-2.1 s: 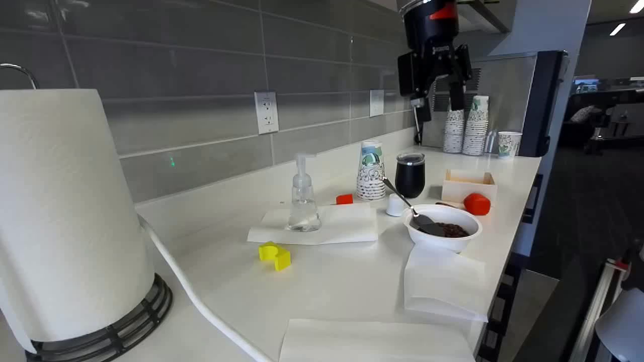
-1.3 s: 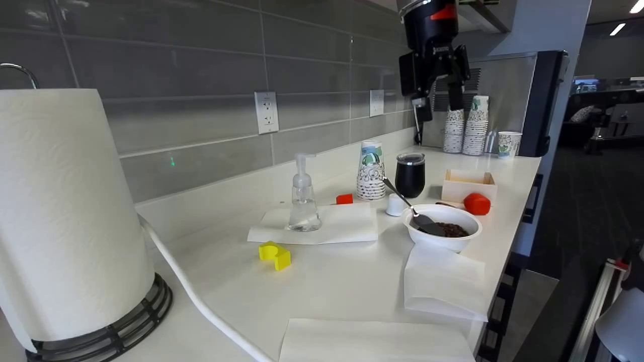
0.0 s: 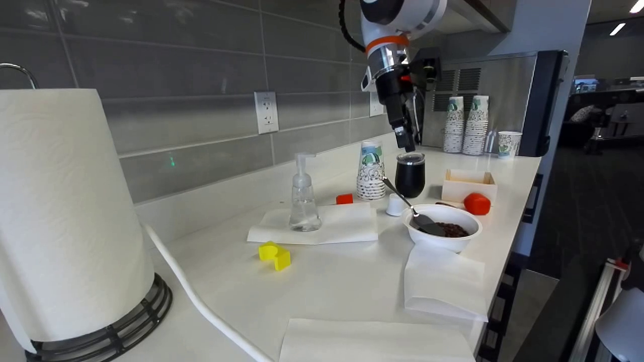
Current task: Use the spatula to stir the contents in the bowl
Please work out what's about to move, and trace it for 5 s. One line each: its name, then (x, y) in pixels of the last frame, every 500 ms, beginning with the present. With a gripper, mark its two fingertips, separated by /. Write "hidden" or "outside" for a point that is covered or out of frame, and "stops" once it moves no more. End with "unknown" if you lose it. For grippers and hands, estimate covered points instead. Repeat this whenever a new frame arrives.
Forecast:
gripper: (410, 152)/(403, 148) (412, 167)/(406, 157) (401, 178)/(394, 166) (398, 184)/(389, 171) (397, 188)/(388, 175) (395, 192)/(386, 179) (393, 192)/(386, 184) (391, 192)/(390, 190) (391, 192)/(390, 190) (391, 194)/(385, 185) (388, 194)/(380, 182)

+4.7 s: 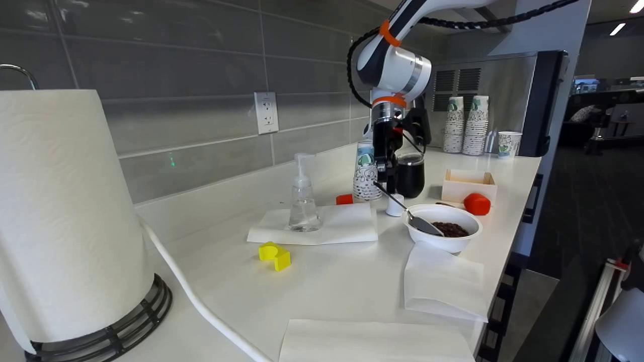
metal spatula: (413, 215) (413, 215) (413, 215) (416, 216) (419, 218) (421, 218) (423, 219) (427, 214) (430, 207) (426, 209) (416, 204)
gripper: (390, 194)/(382, 183) (388, 194)/(380, 182) (386, 195)/(379, 183) (385, 197)/(380, 189) (382, 198)/(381, 196) (381, 197)/(381, 197) (385, 198)/(384, 198) (394, 187)/(394, 187) (400, 176)/(400, 176) (397, 176)/(397, 176) (387, 169)/(387, 169)

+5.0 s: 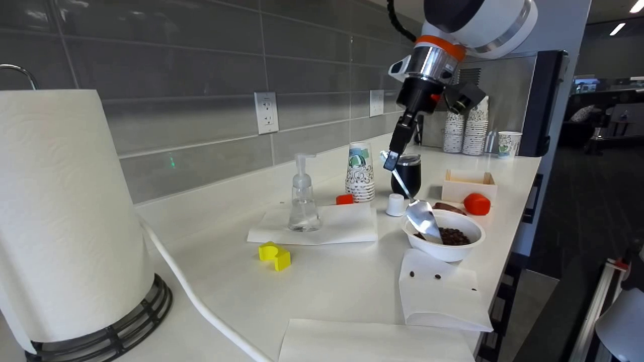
metal spatula: (416, 204) (409, 198) (402, 192) (404, 194) (404, 197) (391, 187) (390, 184) (399, 192) (403, 196) (400, 195) (389, 187)
white bowl of coffee beans: (443, 235) (427, 232) (412, 228) (408, 224) (420, 221) stops
gripper: (387, 169)/(387, 169) (373, 153)/(373, 153) (374, 150)/(374, 150) (380, 162)/(380, 163) (378, 164)/(378, 165) (369, 152)/(369, 152) (368, 148)/(368, 148) (375, 162)/(375, 163) (381, 167)/(380, 168) (377, 157)/(376, 158) (369, 148)/(369, 148)

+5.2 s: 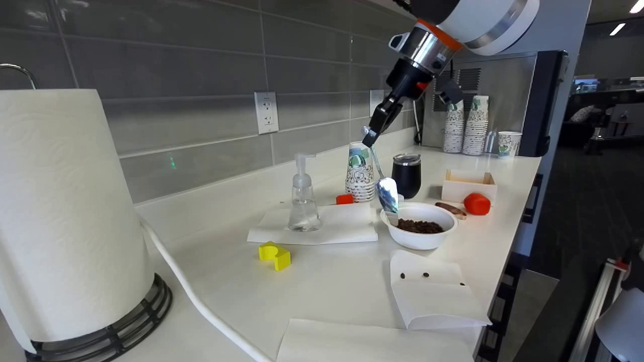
metal spatula: (384, 184) (387, 185) (396, 192) (392, 192) (389, 193) (386, 193) (387, 191) (406, 202) (406, 204) (399, 203) (396, 204)
white bowl of coffee beans: (419, 225) (406, 226) (406, 226) (408, 228) (410, 230) (411, 231) (406, 229) (414, 234) stops
gripper: (367, 145)/(366, 145) (369, 150)/(369, 151) (375, 160)/(375, 160) (380, 168)/(380, 168) (374, 162)/(373, 162) (364, 154)/(364, 154) (366, 156)/(366, 157) (381, 169)/(381, 170) (381, 165)/(381, 165) (377, 163)/(377, 163) (376, 161)/(375, 161)

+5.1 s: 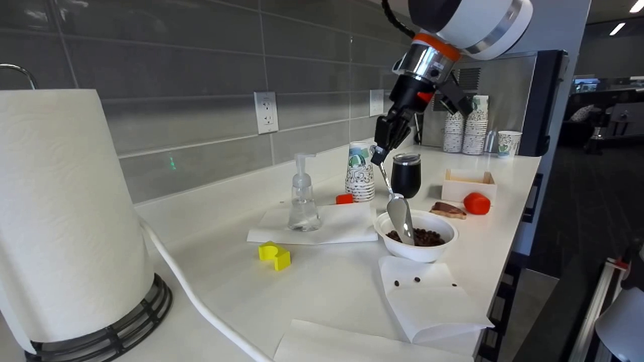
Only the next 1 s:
gripper: (376, 164)/(375, 164) (372, 175)/(372, 175) (368, 179)/(367, 178)

